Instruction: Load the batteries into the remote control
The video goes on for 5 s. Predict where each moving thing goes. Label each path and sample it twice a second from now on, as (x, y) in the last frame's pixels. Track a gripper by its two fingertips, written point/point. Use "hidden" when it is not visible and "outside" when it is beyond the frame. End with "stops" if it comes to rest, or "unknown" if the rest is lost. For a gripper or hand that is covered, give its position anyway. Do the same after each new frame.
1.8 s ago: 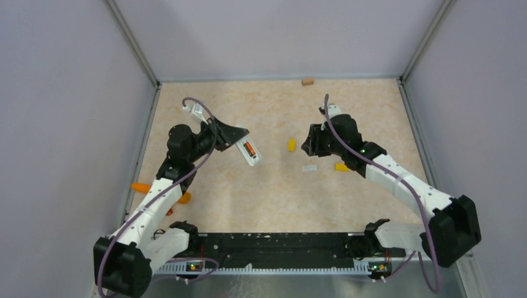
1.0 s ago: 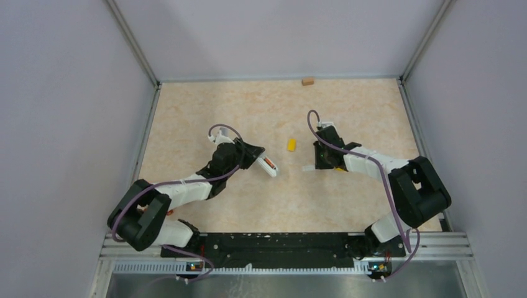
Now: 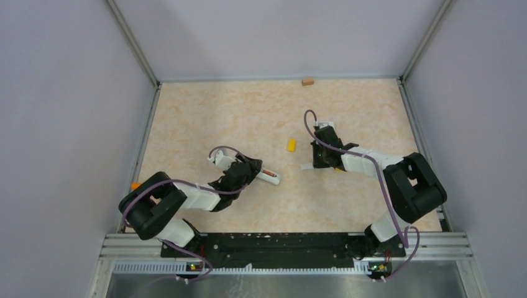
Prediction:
small white battery cover: (308, 166) (304, 167) (291, 164) (287, 160) (287, 159) (286, 156) (286, 142) (285, 129) (284, 124) (283, 123) (286, 115)
robot's left gripper: (253, 170)/(261, 160) (241, 180)/(254, 164) (244, 167)/(262, 156) (278, 164)/(286, 160) (283, 164)/(289, 161) (283, 159)/(284, 159) (277, 133)/(277, 133) (281, 127)/(281, 128) (284, 125)/(284, 126) (281, 110)/(286, 138) (273, 118)/(287, 136)
robot's right gripper: (315, 163)/(316, 163) (311, 164)/(312, 164) (297, 161)/(298, 161) (290, 159)/(290, 159) (288, 156)/(288, 156) (287, 155)/(291, 155) (292, 131)/(297, 138) (293, 112)/(294, 123) (288, 119)/(289, 123) (288, 118)/(288, 120) (294, 110)/(294, 111)

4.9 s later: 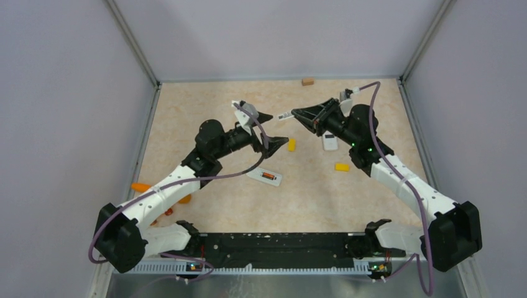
small white battery cover: (286, 116) (288, 109) (289, 109) (288, 110) (286, 125) (285, 133) (282, 140) (276, 149) (270, 171) stops
robot's left gripper: (274, 117)/(288, 138) (279, 111)/(282, 108) (284, 111)/(284, 107) (284, 110)/(284, 110) (280, 128)/(280, 128) (280, 132)/(280, 132) (280, 133)/(280, 133) (253, 134)/(266, 130) (230, 161)/(248, 153) (240, 171)/(251, 165) (242, 172)/(253, 167)
robot's right gripper: (293, 111)/(293, 113) (296, 104)/(296, 106) (297, 105)/(297, 106) (294, 106)/(295, 112) (291, 128)/(295, 127) (289, 134)/(291, 134) (289, 133)/(289, 133) (286, 145)/(286, 145) (274, 171)/(275, 171) stops

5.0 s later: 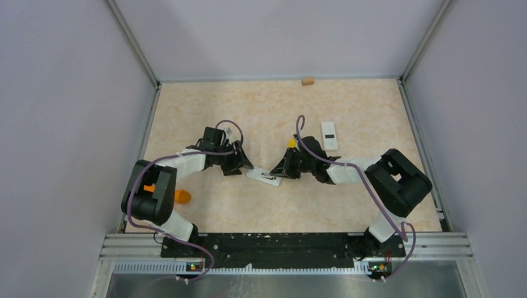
robot's left gripper: (242, 172)/(253, 167) (243, 173)/(253, 167) (243, 173)/(253, 167) (243, 172)/(253, 167) (243, 172)/(253, 167) (243, 172)/(253, 168) (243, 173)/(253, 168) (243, 173)/(253, 168) (243, 173)/(252, 168) (243, 173)/(252, 168) (232, 164)/(248, 156)

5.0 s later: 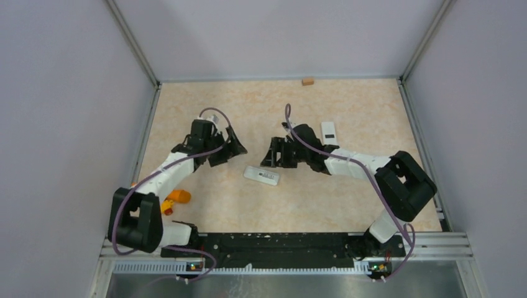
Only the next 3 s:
white remote control with battery compartment: (261, 175) (261, 175) hidden (260, 149) (261, 143) stops
robot's left gripper: (228, 160)/(246, 151) (185, 143)/(207, 131) (185, 141)/(207, 130) (188, 142)/(211, 132) (197, 145)/(220, 137) (190, 142)/(214, 135) (168, 137)/(194, 130)
robot's right gripper: (261, 165)/(275, 165) (257, 183)/(267, 169) (264, 168)/(268, 165) (255, 154)/(260, 153) (253, 143)/(265, 141) (284, 129)/(304, 127) (372, 123)/(402, 130)

